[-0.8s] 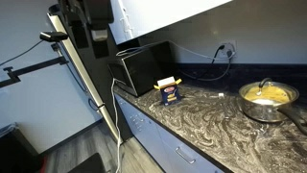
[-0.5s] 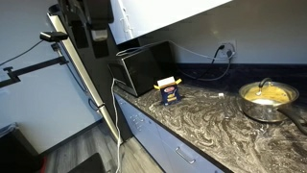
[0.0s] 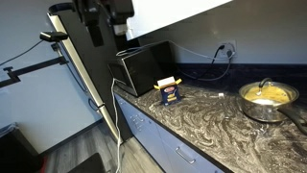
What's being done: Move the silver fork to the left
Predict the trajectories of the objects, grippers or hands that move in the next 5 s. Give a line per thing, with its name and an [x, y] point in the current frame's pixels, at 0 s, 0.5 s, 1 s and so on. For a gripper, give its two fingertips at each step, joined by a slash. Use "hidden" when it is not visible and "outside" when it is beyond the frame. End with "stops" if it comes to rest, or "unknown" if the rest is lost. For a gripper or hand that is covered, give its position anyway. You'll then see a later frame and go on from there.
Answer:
gripper: [124, 49]/[101, 45] [180, 52]/[151, 55] [207, 55]/[178, 62] [218, 63]/[191, 69] [226, 66]/[200, 72] [226, 71]/[200, 75] [228, 86]/[203, 89] [230, 93]/[207, 95] [230, 97]/[208, 99] [232, 100]/[211, 102] [232, 103]/[216, 104]

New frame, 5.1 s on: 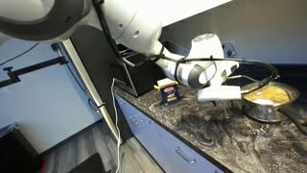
silver fork: [224, 105] [224, 105] [224, 105] [224, 105] [221, 102] [213, 101] [197, 103] [188, 106] [184, 108] stops
gripper: [232, 104]/[216, 104] [230, 106]/[218, 106] [230, 109]/[219, 109] [226, 109]/[224, 109] [223, 107]/[221, 107] [218, 106]/[215, 106] [198, 108]/[196, 108] [187, 109]/[185, 109] [188, 109]/[180, 110] [192, 103]/[176, 104] [192, 92]/[175, 96]

